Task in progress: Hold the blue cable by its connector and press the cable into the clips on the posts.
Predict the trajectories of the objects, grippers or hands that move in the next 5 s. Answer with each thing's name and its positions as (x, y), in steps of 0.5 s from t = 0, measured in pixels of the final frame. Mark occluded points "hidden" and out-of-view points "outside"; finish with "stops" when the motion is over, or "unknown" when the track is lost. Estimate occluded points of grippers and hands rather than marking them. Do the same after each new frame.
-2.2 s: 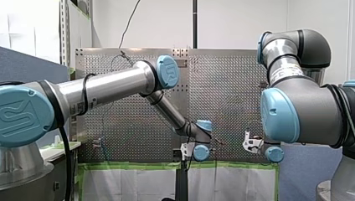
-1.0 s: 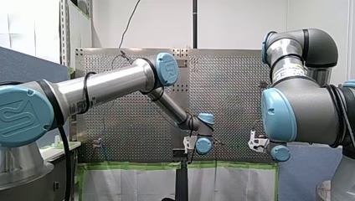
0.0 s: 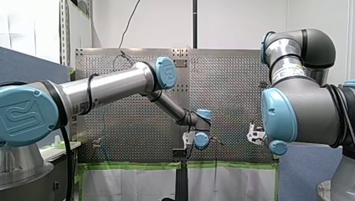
robot's left gripper: (206, 135) (201, 135) (202, 135) (202, 135) (203, 138) (206, 145) (211, 141) (217, 153) (221, 145) (219, 147) (220, 148)
robot's right gripper: (259, 132) (254, 128) (253, 127) (252, 126) (251, 127) (251, 128) (250, 132) stops

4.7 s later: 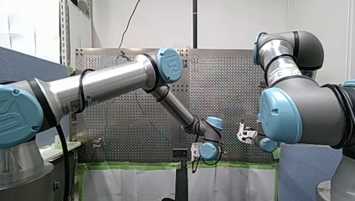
blue cable: (156, 120) (156, 120) (156, 120) (156, 120) (156, 120) (156, 121) (154, 123) (151, 124) (150, 125) stops
robot's left gripper: (219, 150) (219, 147) (217, 147) (216, 147) (216, 147) (213, 149) (212, 142) (208, 143) (212, 148) (223, 142) (223, 143)
robot's right gripper: (248, 132) (248, 132) (247, 132) (247, 132) (247, 132) (250, 135) (246, 141) (247, 148) stops

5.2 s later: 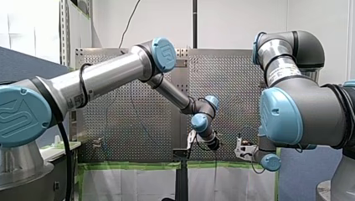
robot's left gripper: (217, 146) (217, 141) (212, 143) (208, 145) (203, 153) (204, 152) (205, 153) (209, 150) (207, 158) (206, 167) (203, 168)

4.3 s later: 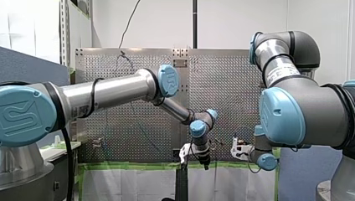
blue cable: (149, 125) (149, 125) (149, 125) (149, 125) (149, 125) (149, 125) (149, 125) (151, 124) (154, 122) stops
robot's left gripper: (206, 164) (205, 169) (201, 169) (200, 169) (199, 167) (201, 157) (206, 148) (207, 157) (214, 157) (215, 153) (212, 147)
robot's right gripper: (240, 146) (240, 146) (240, 146) (239, 146) (239, 146) (242, 145) (246, 144) (249, 142) (252, 141) (253, 139) (253, 138)

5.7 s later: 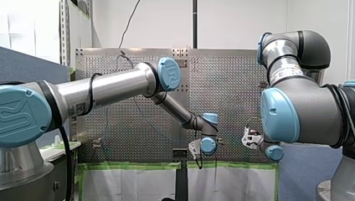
robot's left gripper: (212, 140) (212, 139) (212, 146) (214, 147) (215, 138) (213, 136) (215, 141) (216, 143) (215, 153) (216, 148) (218, 147)

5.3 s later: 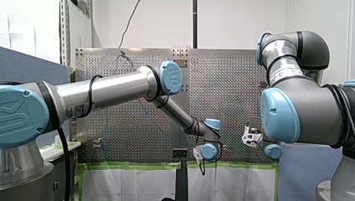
blue cable: (158, 120) (158, 120) (158, 120) (159, 119) (160, 117) (162, 115) (162, 115) (163, 115) (163, 114) (162, 115) (161, 117)
robot's left gripper: (218, 145) (206, 142) (208, 141) (205, 140) (206, 144) (204, 143) (204, 142) (205, 141) (208, 143) (212, 140) (216, 143)

